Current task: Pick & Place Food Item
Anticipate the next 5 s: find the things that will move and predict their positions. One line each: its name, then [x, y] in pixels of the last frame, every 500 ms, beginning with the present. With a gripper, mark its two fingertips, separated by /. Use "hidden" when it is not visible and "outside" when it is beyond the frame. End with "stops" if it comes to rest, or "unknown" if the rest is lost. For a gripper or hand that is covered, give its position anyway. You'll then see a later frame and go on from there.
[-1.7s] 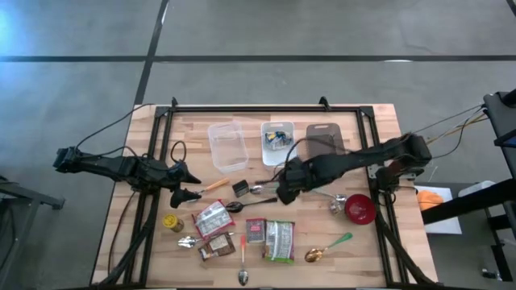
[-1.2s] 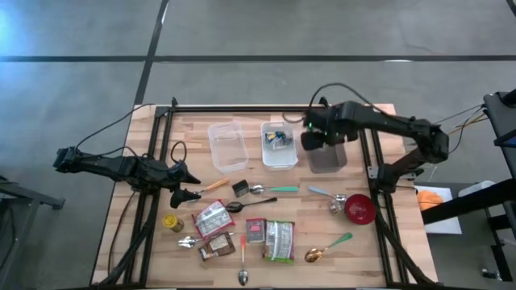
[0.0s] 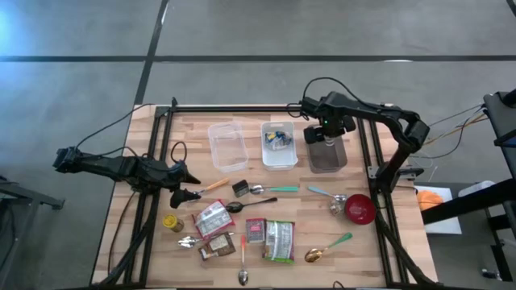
small spice jar with silver lid: [329, 140] [324, 140] [318, 141] [313, 141] hidden hidden hidden [310, 140] stops
robot's right gripper: [324, 141]/[332, 138] [316, 143]/[325, 141] [310, 141]/[318, 140] [308, 141]/[318, 139] [307, 142]/[316, 140] [321, 151]/[331, 149] [324, 179]/[334, 175] [336, 225]/[339, 213] [333, 243]/[334, 231] [331, 249]/[332, 237] [332, 257]/[333, 244]

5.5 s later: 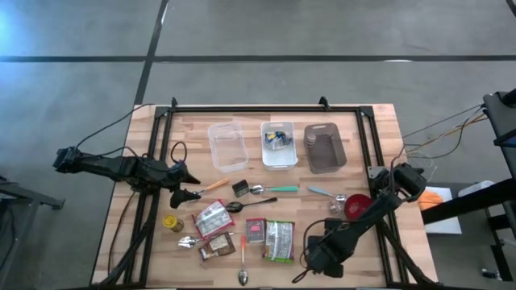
gold spoon with green handle: hidden hidden [309, 230] [295, 215] [280, 199] [259, 182] [248, 173] [245, 174] [243, 176] stops
robot's left gripper: [200, 183]/[201, 197] [200, 183]/[201, 197] [200, 183]/[200, 197] [200, 183]/[200, 197] [205, 168]/[207, 182] [208, 155]/[206, 170] [229, 156]/[231, 175] [246, 162]/[248, 181] [246, 176]/[246, 177] stops
robot's right gripper: [334, 256]/[334, 245] [322, 241]/[322, 241] [309, 225]/[309, 225] [294, 211]/[294, 211] [287, 186]/[287, 186] [256, 179]/[256, 179] [241, 173]/[241, 173] [237, 175]/[237, 175] [238, 178]/[238, 178] [238, 184]/[238, 183] [239, 194]/[239, 184]

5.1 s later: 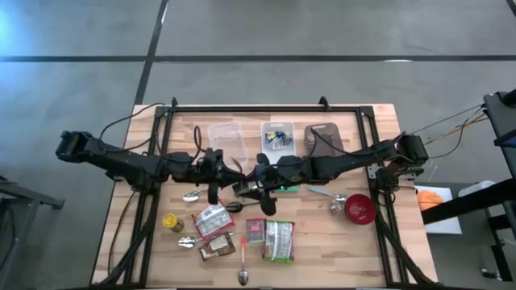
gold spoon with green handle: [241, 175] [232, 161] [223, 146] [223, 145] [224, 147] [225, 148] stops
robot's left gripper: [245, 177]/[245, 177] [236, 148]/[236, 148] [224, 141]/[224, 141] [226, 136]/[226, 136] [227, 142]/[227, 142] [228, 147]/[228, 147] [227, 148]/[227, 148] [227, 149]/[227, 149] [225, 147]/[230, 149] [221, 146]/[227, 149] [208, 164]/[213, 170]
robot's right gripper: [239, 195]/[239, 183] [254, 197]/[259, 182] [273, 203]/[277, 187] [275, 206]/[278, 189] [279, 208]/[282, 191] stops

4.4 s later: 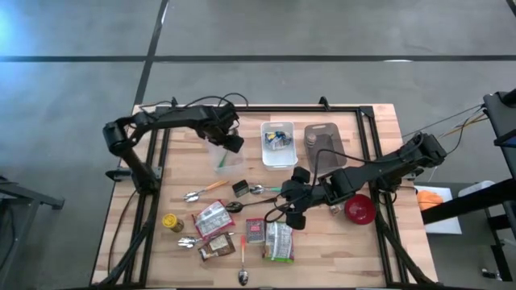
robot's left gripper: [224, 145]/[230, 148] [210, 160]/[215, 165] [202, 176]/[206, 183] [200, 181]/[206, 186] [211, 184]/[212, 191] [207, 185]/[210, 191] [207, 183]/[209, 191] [206, 183]/[208, 191] [206, 186]/[206, 190] [205, 193]/[205, 194] [209, 199]/[209, 200]
robot's right gripper: [279, 208]/[282, 191] [279, 208]/[282, 191] [279, 208]/[282, 191] [279, 208]/[282, 191] [279, 208]/[282, 191] [279, 208]/[282, 191] [279, 208]/[281, 191] [279, 208]/[281, 191] [279, 208]/[281, 191] [279, 208]/[281, 191] [276, 180]/[284, 165]

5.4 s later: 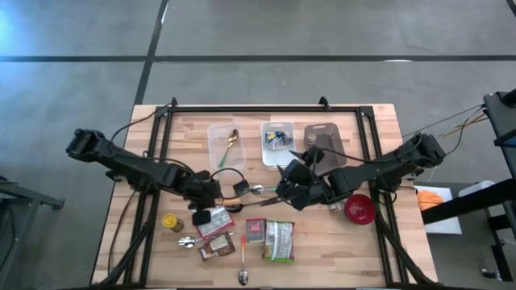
silver spork with tan handle: [214, 201] [218, 201] [215, 200] [214, 197] [214, 195] [215, 184] [214, 173] [218, 161] [220, 150] [220, 148] [225, 149]
robot's left gripper: [215, 204]/[215, 205] [216, 198]/[216, 199] [215, 192]/[214, 193] [217, 193]/[216, 194] [217, 191]/[216, 191] [215, 180]/[214, 181] [215, 168]/[214, 169] [217, 153]/[216, 153] [221, 148]/[220, 148] [222, 147]/[222, 147] [228, 146]/[228, 146]

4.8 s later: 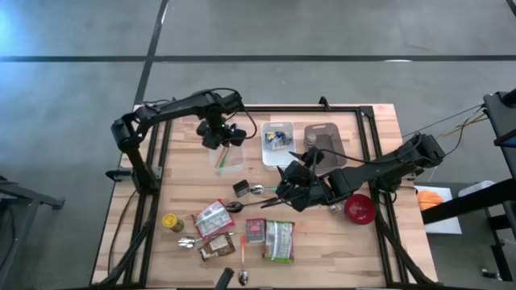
gold spoon with green handle: [228, 148] [228, 150] [228, 151] [228, 152] [228, 154] [229, 155] [230, 157] stops
silver spork with tan handle: [223, 148] [227, 150] [228, 152] [228, 153] [228, 154] [228, 155] [229, 159] stops
clear plastic container: [227, 147] [227, 149] [227, 150] [227, 151] [228, 153] [228, 154] [229, 156] stops
robot's left gripper: [227, 146]/[226, 146] [229, 149]/[228, 149] [229, 153]/[229, 153] [228, 156]/[228, 155] [229, 156]/[228, 156] [230, 157]/[227, 156] [231, 159]/[228, 159] [231, 159]/[228, 159] [234, 160]/[226, 160] [235, 160]/[227, 160] [234, 164]/[227, 163]

